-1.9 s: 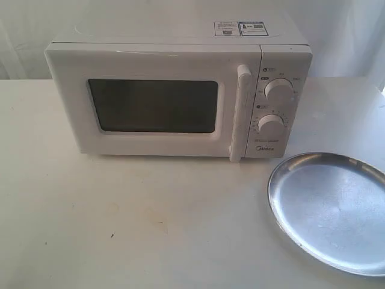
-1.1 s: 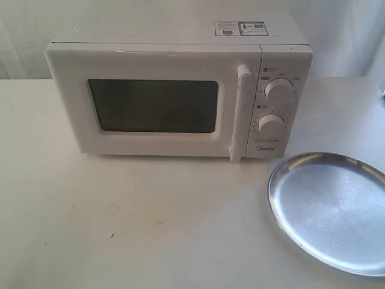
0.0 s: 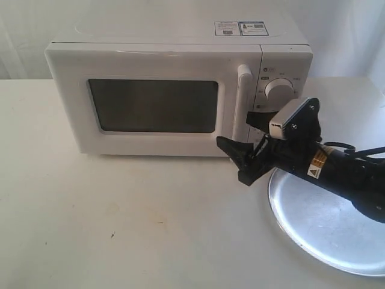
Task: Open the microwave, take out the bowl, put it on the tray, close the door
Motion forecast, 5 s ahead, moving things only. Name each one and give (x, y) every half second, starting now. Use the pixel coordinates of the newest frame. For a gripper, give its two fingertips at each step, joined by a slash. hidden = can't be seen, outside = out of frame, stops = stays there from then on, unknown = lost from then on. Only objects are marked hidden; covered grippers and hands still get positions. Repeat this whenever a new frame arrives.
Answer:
white microwave door: (156, 104) (156, 104) (148, 125) (146, 128) (126, 145) (78, 177) (55, 174) (39, 172) stops
cream ceramic bowl: hidden hidden hidden hidden (164, 101) (164, 101) hidden hidden (168, 96) (261, 159) (323, 178)
robot's right gripper: (223, 137)/(248, 114) (227, 125)/(235, 118) (200, 172)/(203, 165) (195, 192)/(206, 167) (219, 234)/(229, 220) (195, 139)/(195, 139) (143, 164)/(151, 139) (140, 119)/(156, 87) (159, 114)/(161, 112) (239, 177)/(240, 174) (306, 192)/(308, 189)

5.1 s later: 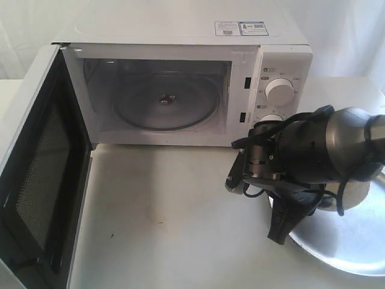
white microwave door: (39, 172) (39, 172) (39, 172) (59, 165) (140, 134) (152, 118) (156, 104) stops
cream ceramic bowl: (336, 181) (352, 205) (354, 204) hidden hidden (355, 202) stops
robot's right gripper: (307, 198)/(311, 189) (275, 195)/(295, 161) outside outside (91, 49)/(91, 49) (213, 97)/(213, 97) (216, 93)/(216, 93) (226, 57)/(226, 57) (277, 69)/(277, 69) (294, 85)/(294, 84) (337, 105)/(337, 105)

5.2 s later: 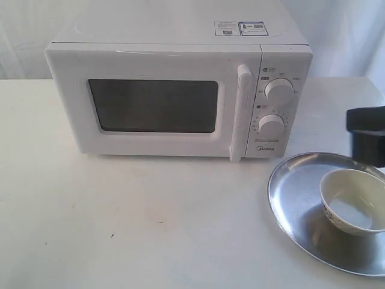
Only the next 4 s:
robot's right gripper: (357, 109)/(357, 109) outside (372, 90)/(372, 90) outside outside stops

